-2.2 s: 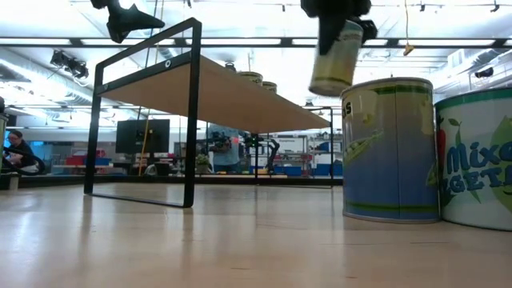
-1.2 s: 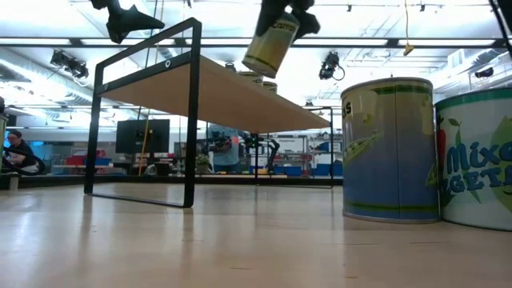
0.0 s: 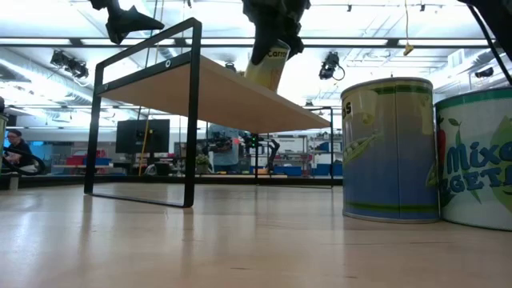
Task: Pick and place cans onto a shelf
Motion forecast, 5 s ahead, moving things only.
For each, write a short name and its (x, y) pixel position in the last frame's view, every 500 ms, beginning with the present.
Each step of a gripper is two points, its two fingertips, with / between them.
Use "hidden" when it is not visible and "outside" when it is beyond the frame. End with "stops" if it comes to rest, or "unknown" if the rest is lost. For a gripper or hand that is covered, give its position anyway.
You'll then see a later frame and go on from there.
carrots can: (266, 67) (269, 69) (271, 71) (273, 73) (273, 73) (273, 73) (273, 73) (273, 73) (273, 73) (264, 73) (252, 76)
robot's right gripper: (255, 63)/(267, 75) (271, 66)/(280, 79) (265, 63)/(275, 78) (252, 60)/(265, 74) (247, 33)/(261, 48) (280, 31)/(288, 45) (289, 28)/(296, 41) (294, 37)/(302, 50) (289, 70)/(300, 79) (281, 75)/(289, 81) (262, 66)/(272, 74)

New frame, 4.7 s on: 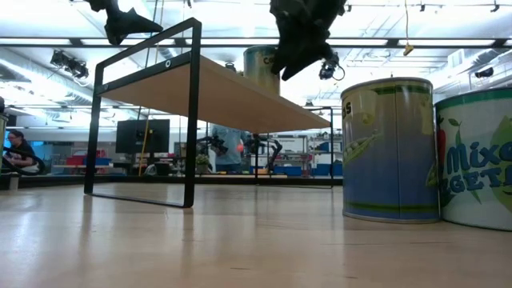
carrots can: (262, 74) (249, 77) (247, 79) (246, 79) (237, 80) (229, 80) stops
robot's left gripper: (162, 30)/outside (162, 30)/outside (162, 30)/outside (162, 30)/outside (162, 30)/outside (167, 43)/(170, 18) (185, 62)/(191, 43) (185, 59)/(192, 40) (186, 57)/(191, 38) (186, 56)/(191, 36) (186, 55)/(190, 33)
robot's right gripper: (274, 73)/(283, 79) (258, 65)/(269, 72) (258, 61)/(268, 71) (258, 85)/(268, 91) (244, 77)/(255, 85) (240, 66)/(250, 75) (241, 67)/(252, 75) (250, 57)/(259, 66) (282, 18)/(280, 43) outside/(312, 50) (356, 50)/(316, 95)

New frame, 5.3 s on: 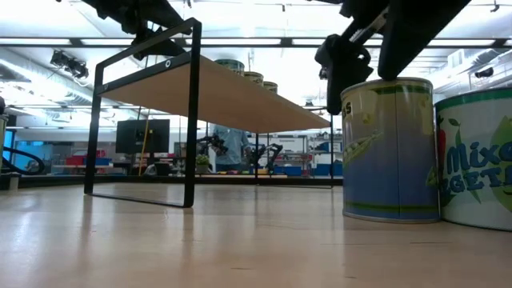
yellow and blue peas can: (390, 150) (375, 142) (360, 134) (326, 97) (287, 53) (257, 29) (243, 36) (228, 43) (241, 53) (237, 61) (237, 62)
robot's left gripper: (186, 55)/(190, 33) (186, 55)/(190, 33) (186, 55)/(190, 33) (184, 52)/(187, 29) (179, 49)/(178, 21) (174, 25)/outside (174, 26)/outside (170, 31)/(168, 4) stops
robot's right gripper: (385, 78)/(334, 112) (411, 123)/(352, 144) (372, 140)/(343, 153) (323, 45)/(312, 70) (278, 10)/(280, 38) (247, 1)/(255, 28) outside/(237, 10) (206, 23)/(220, 45) (235, 48)/(247, 66) (226, 47)/(238, 68) (224, 48)/(237, 67)

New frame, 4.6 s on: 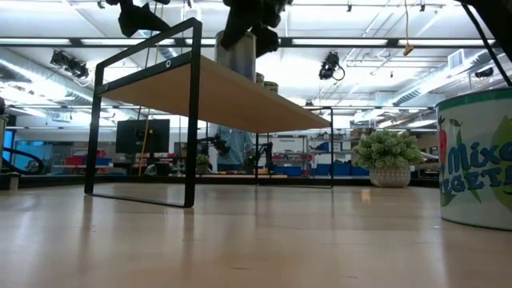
yellow and blue peas can: (235, 62) (238, 62) (236, 61) (236, 61) (225, 60) (211, 58) (203, 58) (203, 60) (204, 62) stops
robot's left gripper: (170, 31)/(168, 4) (170, 31)/(168, 4) (170, 31)/(168, 4) (170, 31)/(168, 4) (169, 32)/(169, 4) (174, 44)/(172, 17) (171, 58)/(165, 31) (176, 77)/(175, 62) (180, 77)/(185, 68) (175, 67)/(175, 50) (178, 73)/(180, 59)
robot's right gripper: (225, 46)/(237, 67) (219, 45)/(233, 64) (212, 24)/(228, 47) (274, 37)/(280, 48) (255, 61)/(270, 73) (230, 42)/(251, 62) (229, 42)/(246, 59) (220, 55)/(240, 72) (207, 47)/(232, 66) (225, 54)/(246, 69) (218, 68)/(240, 81)

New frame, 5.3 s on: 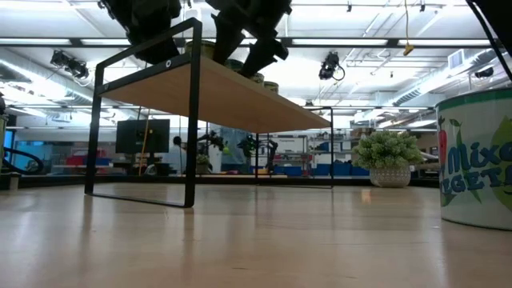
mixed vegetables can: (494, 159) (494, 159) (494, 159) (494, 159) (494, 159) (495, 159) (499, 159) (504, 159) (508, 159) stops
robot's left gripper: (177, 75)/(182, 67) (172, 74)/(176, 65) (177, 81)/(181, 73) (178, 78)/(183, 71) (172, 61)/(173, 47) (166, 49)/(166, 33) (166, 49)/(166, 33) (166, 49)/(166, 33) (164, 51)/(164, 35) (164, 51)/(164, 35) (161, 53)/(161, 38)
robot's right gripper: (215, 69)/(240, 81) (227, 70)/(250, 81) (222, 74)/(247, 83) (219, 71)/(244, 82) (231, 48)/(247, 67) (267, 9)/(265, 49) (354, 68)/(371, 108) (426, 104)/(457, 132) (460, 113)/(468, 135) outside/(503, 165) outside

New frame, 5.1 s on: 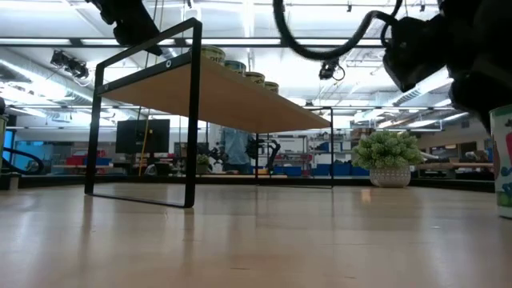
mixed vegetables can: (510, 161) (510, 162) (507, 162) (398, 113) (350, 88) (319, 81) (305, 91) (301, 96) stops
robot's right gripper: outside outside outside (400, 115)/(400, 126) (352, 89)/(348, 97) (322, 84)/(312, 88) (310, 95)/(300, 97) (306, 97)/(294, 98) (306, 96)/(295, 92) (305, 74)/(301, 72) (295, 42)/(296, 59)

